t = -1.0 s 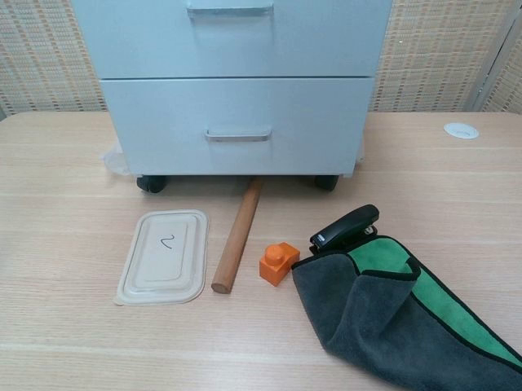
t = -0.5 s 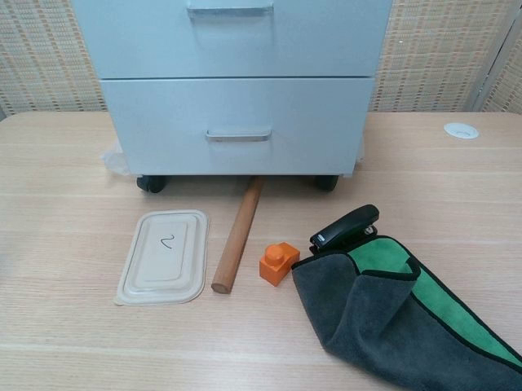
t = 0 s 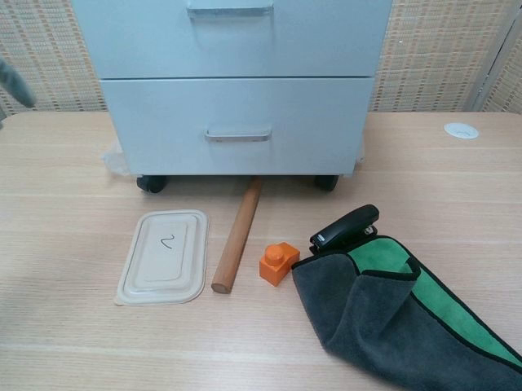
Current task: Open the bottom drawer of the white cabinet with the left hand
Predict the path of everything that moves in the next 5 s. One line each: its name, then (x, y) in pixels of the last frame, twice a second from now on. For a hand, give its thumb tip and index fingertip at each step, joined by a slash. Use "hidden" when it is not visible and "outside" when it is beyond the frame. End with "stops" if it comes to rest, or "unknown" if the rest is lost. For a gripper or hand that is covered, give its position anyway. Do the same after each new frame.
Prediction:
white cabinet drawer with handle: (238, 126) (238, 126) (238, 126) (238, 126) (238, 127) (236, 133) (236, 140) (235, 148) (234, 158) (234, 167) (233, 172)
left robot hand: (2, 125)/(33, 105) (161, 116)/(202, 102) (208, 139)/(245, 116) (201, 143)/(230, 132) (195, 145)/(220, 138) (191, 153)/(217, 147) (185, 166)/(212, 160) (184, 179)/(209, 174) (185, 196)/(208, 190) (184, 213)/(214, 204) (186, 205)/(223, 200)

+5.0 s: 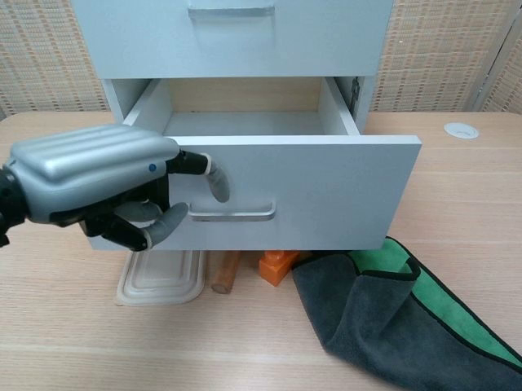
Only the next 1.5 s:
left robot hand: (186, 205)/(223, 200) (118, 102)/(148, 120) outside outside

